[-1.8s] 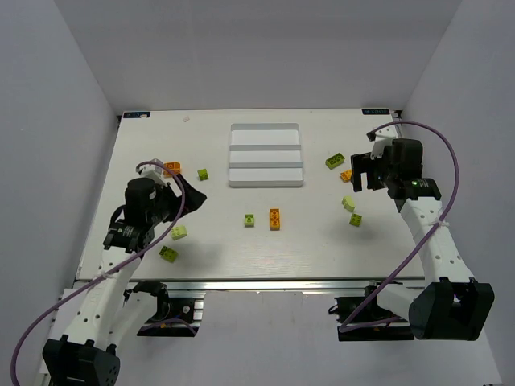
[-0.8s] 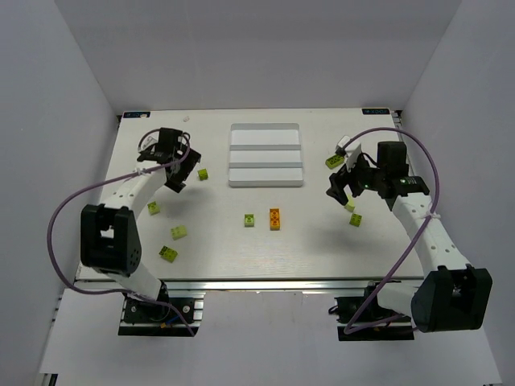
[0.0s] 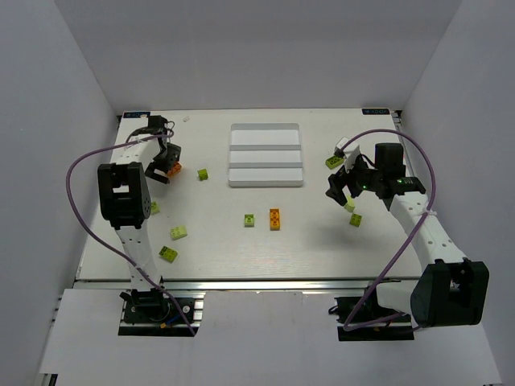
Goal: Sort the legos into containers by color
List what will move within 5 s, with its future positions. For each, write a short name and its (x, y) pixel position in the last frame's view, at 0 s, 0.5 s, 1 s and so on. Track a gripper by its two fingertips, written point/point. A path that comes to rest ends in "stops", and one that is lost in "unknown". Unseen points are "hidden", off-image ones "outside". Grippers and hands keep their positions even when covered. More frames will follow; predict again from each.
rounded orange brick: (172, 169) (173, 167) (173, 166) (174, 165) (188, 159) (226, 136) (243, 130) (252, 136) (255, 139) stops
robot's left gripper: (167, 182)/(176, 162) (171, 176)/(179, 156) (169, 177)/(177, 157) (170, 174)/(176, 154) (178, 174)/(186, 157) (224, 140)/(236, 128) (240, 136)/(252, 125) (242, 134)/(255, 121) (240, 124)/(245, 120) (196, 163)/(216, 154) (191, 210)/(211, 198)
robot's right gripper: (327, 192)/(342, 175) (327, 193)/(342, 175) (327, 193)/(342, 176) (327, 195)/(342, 177) (326, 195)/(342, 178) (325, 197)/(341, 180) (325, 201)/(341, 184) (325, 200)/(341, 184) (323, 197)/(330, 189) (306, 191)/(322, 180) (332, 159)/(341, 145)

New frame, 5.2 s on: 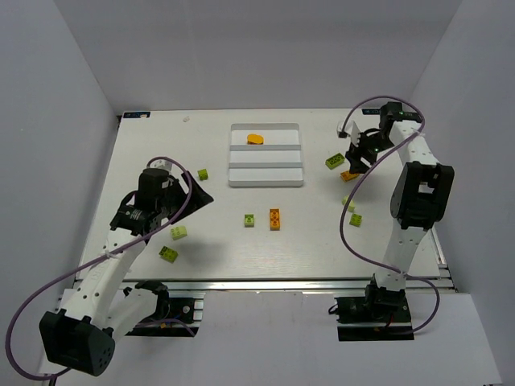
rectangular orange brick: (349, 175) (349, 175) (349, 175) (346, 173) (279, 125) (278, 132) stops
long orange brick: (274, 219) (274, 219) (274, 219) (274, 219) (274, 219) (274, 219) (274, 219) (274, 219) (277, 208) (259, 141) (264, 135)
robot's left gripper: (192, 210)/(212, 198) (195, 213)/(214, 201) (199, 215)/(217, 203) (204, 214)/(222, 201) (210, 220)/(228, 208) (221, 218)/(240, 208) (253, 199)/(272, 195) (265, 222)/(286, 223) (276, 211)/(286, 212) (261, 135)/(269, 131) (261, 130)/(269, 125)
robot's right gripper: (349, 173)/(353, 157) (353, 180)/(350, 160) (354, 183)/(351, 167) (349, 178)/(347, 170) (280, 130)/(283, 122) (276, 134)/(286, 122) (307, 133)/(308, 133) (329, 166)/(344, 159) (338, 171)/(346, 168) (341, 185)/(342, 184) (337, 193)/(344, 189)

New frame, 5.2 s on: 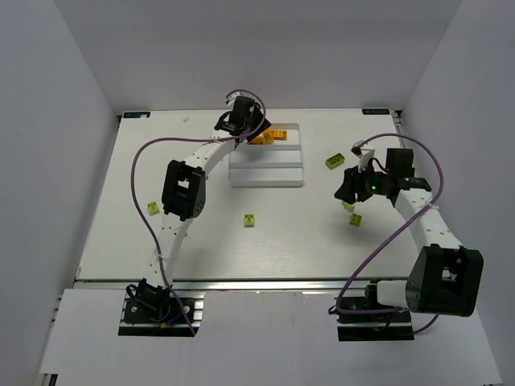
robot's left gripper: (259, 132)/(269, 124) (261, 123)/(267, 120) (216, 153)/(238, 145) (185, 213)/(209, 202) (182, 224)/(206, 212) (185, 228)/(208, 214) (180, 229)/(201, 211) (172, 242)/(193, 222) (170, 246)/(191, 226) stops
robot's right gripper: (335, 195)/(345, 189) (337, 194)/(348, 188) (340, 192)/(358, 185) (340, 186)/(357, 180) (340, 185)/(357, 178) (334, 164)/(349, 158) (331, 146)/(339, 129) (338, 159)/(337, 139) (341, 163)/(336, 145) (337, 167)/(330, 151) (335, 169)/(329, 156)

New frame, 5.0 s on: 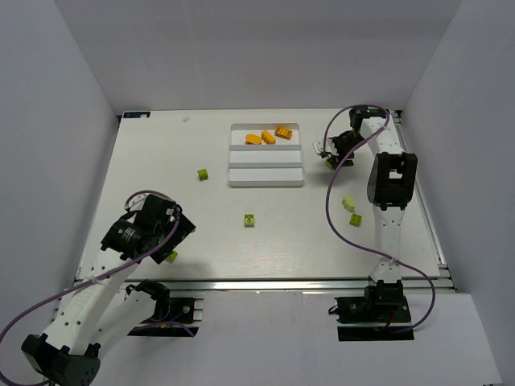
long green brick: (335, 161) (336, 163) (322, 151) (293, 141) (278, 143) (277, 150) (277, 155) stops
medium green brick: (168, 254) (168, 254) (168, 254) (168, 254) (168, 254) (168, 254) (168, 254) hidden (172, 251) (181, 231) (222, 167)
robot's left gripper: (172, 250)/(192, 229) (172, 251)/(193, 231) (174, 251)/(195, 231) (171, 253)/(193, 235) (170, 256)/(192, 237) (169, 256)/(191, 238) (167, 262)/(187, 244) (166, 266)/(182, 250) (167, 255)/(176, 246) (179, 232)/(187, 225) (228, 159)/(236, 153)
robot's right gripper: (335, 169)/(329, 155) (335, 169)/(331, 162) (326, 163)/(325, 154) (279, 138)/(280, 130) (274, 145)/(275, 137) (274, 153)/(276, 143) (282, 156)/(287, 143) (294, 161)/(299, 149) (299, 172)/(305, 160) (303, 178)/(312, 161) (315, 165)/(317, 163)

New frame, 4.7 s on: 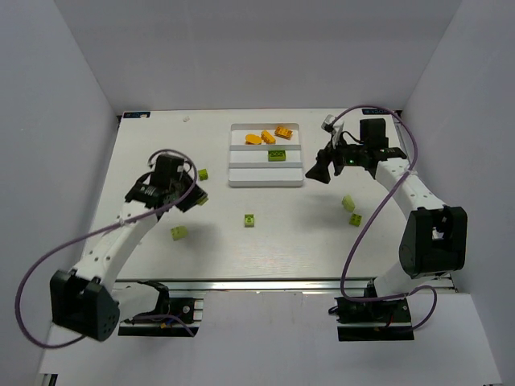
medium green brick: (200, 197) (240, 144) (248, 142) (253, 157) stops
small green brick: (203, 174) (203, 174) (203, 174) (203, 174) (203, 174) (203, 174) (203, 174) (203, 174) (224, 157) (245, 141) (244, 153)
robot's left gripper: (198, 201)/(206, 194) (238, 146)/(246, 141) (247, 145)/(254, 140) (243, 154)/(256, 146) (211, 155)/(226, 147) (198, 176)/(217, 170) (192, 174)/(210, 169) (197, 178)/(206, 175) (214, 166)/(223, 163) (243, 144)/(251, 139) (241, 152)/(253, 144)
robot's right gripper: (306, 174)/(316, 159) (316, 168)/(319, 165) (316, 172)/(323, 165) (316, 176)/(326, 167) (316, 178)/(326, 170) (316, 181)/(326, 173) (317, 181)/(327, 173) (317, 179)/(328, 171) (321, 179)/(327, 174) (322, 178)/(329, 172) (321, 181)/(333, 172)

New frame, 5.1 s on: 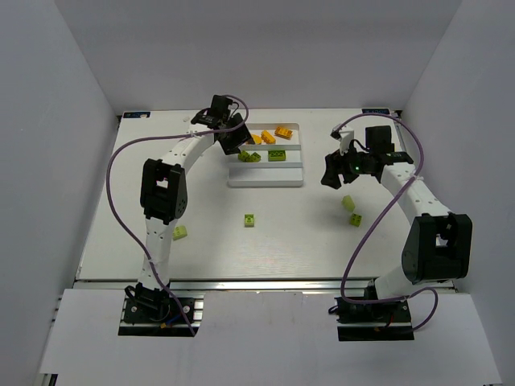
small green brick: (356, 220) (356, 220) hidden hidden hidden hidden hidden (295, 158) stops
robot's left gripper: (241, 151)/(254, 143) (220, 157)/(238, 149) (201, 200)/(220, 190) (193, 208)/(212, 196) (184, 215)/(205, 203) (176, 223)/(197, 209) (174, 232)/(194, 216) (171, 238)/(191, 220) (169, 241)/(186, 223) (170, 239)/(188, 220) (172, 239)/(191, 220)
robot's right gripper: (322, 181)/(335, 172) (345, 195)/(359, 184) (351, 225)/(362, 209) (352, 225)/(361, 211) (352, 229)/(355, 221) (324, 179)/(327, 173) (290, 150)/(295, 145) (288, 150)/(297, 143) (300, 148)/(306, 142) (322, 163)/(337, 157) (340, 193)/(358, 187)

